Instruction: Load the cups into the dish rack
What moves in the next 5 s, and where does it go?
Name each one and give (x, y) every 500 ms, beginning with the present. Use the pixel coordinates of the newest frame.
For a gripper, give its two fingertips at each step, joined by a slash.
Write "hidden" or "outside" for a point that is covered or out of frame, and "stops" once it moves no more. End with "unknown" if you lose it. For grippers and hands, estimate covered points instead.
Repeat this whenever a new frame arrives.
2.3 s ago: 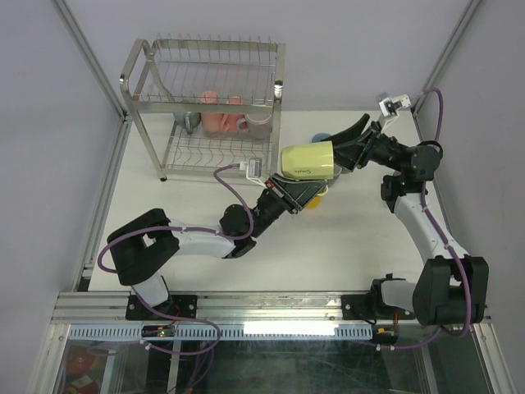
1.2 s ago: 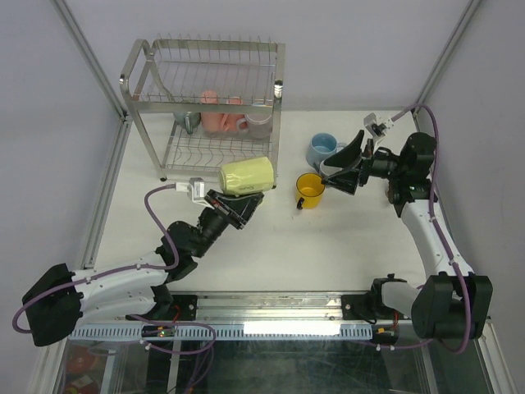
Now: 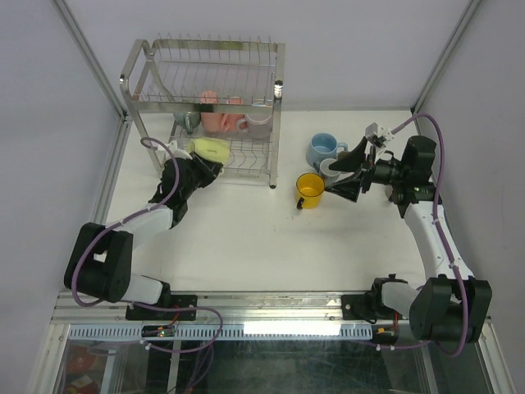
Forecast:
light green mug: (209, 151) (205, 142) (199, 136) (190, 133) (189, 132) (188, 132) (186, 133) stops
robot's left gripper: (219, 165)/(221, 164) (216, 156)/(218, 154) (205, 152)/(208, 150) (195, 150)/(197, 149) (193, 150)/(196, 149) (191, 152)/(194, 151) (186, 152)/(193, 148) (185, 156)/(197, 150) (189, 168)/(203, 161) (193, 172)/(215, 164) (218, 178)/(231, 177)

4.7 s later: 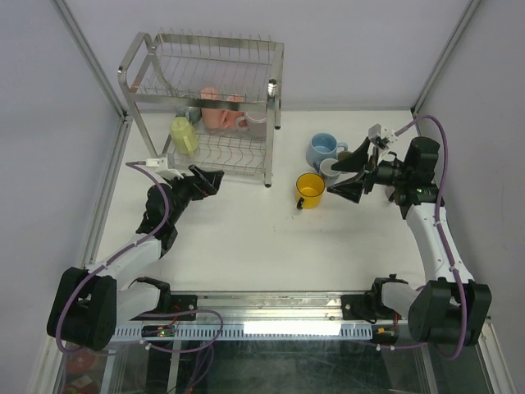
mauve mug with black handle: (403, 186) (403, 186) (403, 186) (403, 186) (403, 186) (403, 186) (401, 187) (396, 184) (384, 169) (359, 160) (333, 155)
robot's left gripper: (202, 175)/(222, 171) (223, 178)/(233, 179) (228, 183)/(236, 185) (228, 183)/(236, 185) (228, 184)/(236, 186) (228, 184)/(236, 186) (228, 184)/(236, 186) (232, 185)/(237, 187) (237, 189)/(238, 189) (261, 197)/(260, 200) (281, 193)/(277, 196)
robot's right gripper: (327, 187)/(331, 167) (335, 185)/(343, 164) (345, 184)/(359, 164) (369, 180)/(392, 164) (398, 178)/(426, 168) (408, 178)/(430, 172) (412, 183)/(413, 183) (402, 181)/(404, 180) (389, 164)/(390, 163) (361, 151)/(362, 150) (331, 139)/(332, 138)

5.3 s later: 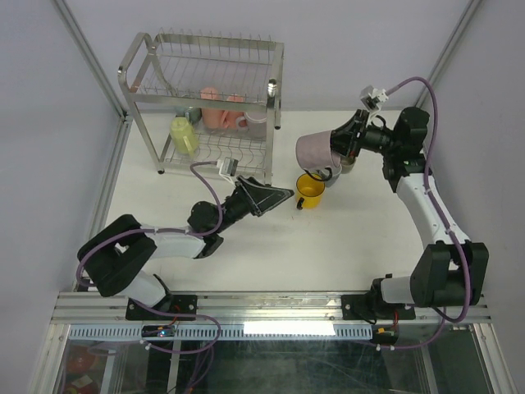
mauve mug with black handle: (318, 153) (317, 158) (317, 162) (317, 164) (317, 165) (310, 169) (280, 172) (251, 173) (234, 168) (227, 157) (227, 149)
robot's left gripper: (293, 191)/(290, 191) (315, 187)/(312, 185) (326, 181)/(323, 178) (328, 181)/(326, 179) (330, 183)/(329, 182) (325, 189)/(325, 188) (299, 197)/(299, 198) (260, 186)/(262, 187) (237, 186)/(239, 186) (231, 172)/(233, 172) (232, 165)/(234, 164)
robot's right gripper: (319, 140)/(319, 139) (317, 145)/(317, 143) (315, 149)/(316, 147) (315, 149)/(316, 147) (315, 149)/(316, 147) (314, 162)/(318, 144) (313, 176)/(316, 156) (319, 178)/(322, 161) (321, 180)/(325, 159) stops

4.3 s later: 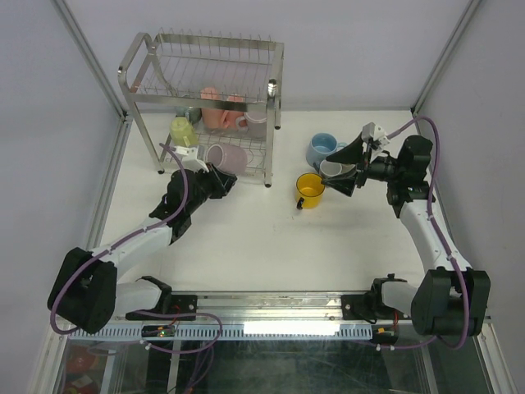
mauve mug with black handle: (226, 160) (227, 152) (228, 144) (226, 140) (218, 136) (214, 133) (213, 131) (212, 130) stops
robot's left gripper: (232, 177)/(235, 177) (233, 165)/(235, 165) (233, 162)/(235, 161) (230, 158)/(232, 157) (223, 153)/(225, 152) (216, 150)/(219, 149) (211, 148)/(215, 147) (210, 145)/(217, 144) (212, 151)/(221, 150) (215, 159)/(225, 158) (215, 166)/(229, 166)

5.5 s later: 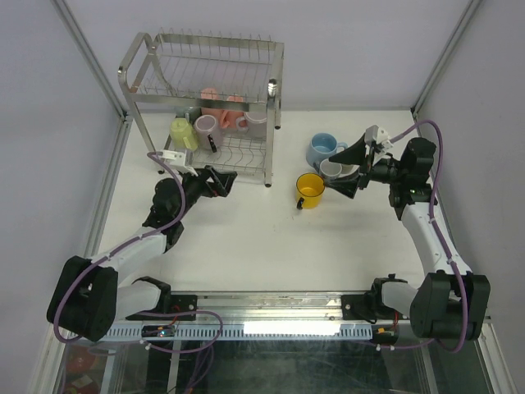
yellow mug with black handle: (309, 190) (309, 190) (309, 190) (309, 190) (309, 192) (309, 194) (308, 200) (310, 211) (316, 207) (317, 201) (314, 198)
robot's left gripper: (214, 169)/(236, 172) (223, 174)/(241, 179) (220, 178)/(237, 182) (213, 182)/(231, 185) (212, 185)/(231, 187) (212, 185)/(231, 187) (215, 188)/(232, 190) (232, 197)/(240, 198) (237, 199)/(242, 200) (247, 203)/(249, 207) (254, 206)/(256, 211)
robot's right gripper: (324, 182)/(329, 159) (324, 190)/(328, 163) (314, 189)/(313, 160) (305, 187)/(302, 164) (307, 186)/(305, 169) (307, 184)/(307, 180) (306, 185)/(306, 185) (308, 197)/(308, 197) (318, 192)/(318, 192) (323, 188)/(323, 187) (320, 186)/(320, 185)

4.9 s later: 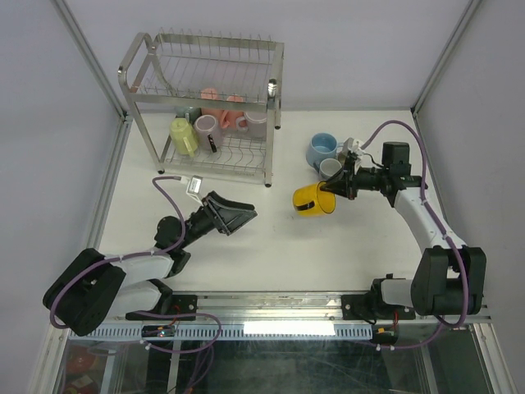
yellow mug with black handle: (314, 199) (312, 195) (312, 193) (312, 191) (312, 191) (311, 193) (317, 191) (321, 189) (315, 196) (313, 200) (310, 198)
robot's left gripper: (254, 206)/(256, 211) (259, 207)/(262, 213) (266, 211)/(268, 216) (269, 212)/(272, 215) (286, 219)/(287, 213) (303, 216)/(302, 204) (301, 223)/(300, 210) (301, 221)/(297, 209) (306, 221)/(304, 209) (315, 217)/(313, 207) (316, 212)/(316, 211)
robot's right gripper: (321, 186)/(321, 185) (319, 182)/(319, 182) (320, 179)/(320, 178) (320, 177)/(320, 176) (320, 176)/(320, 176) (319, 181)/(319, 180) (329, 172)/(329, 172) (329, 174)/(329, 173) (320, 179)/(320, 179) stops

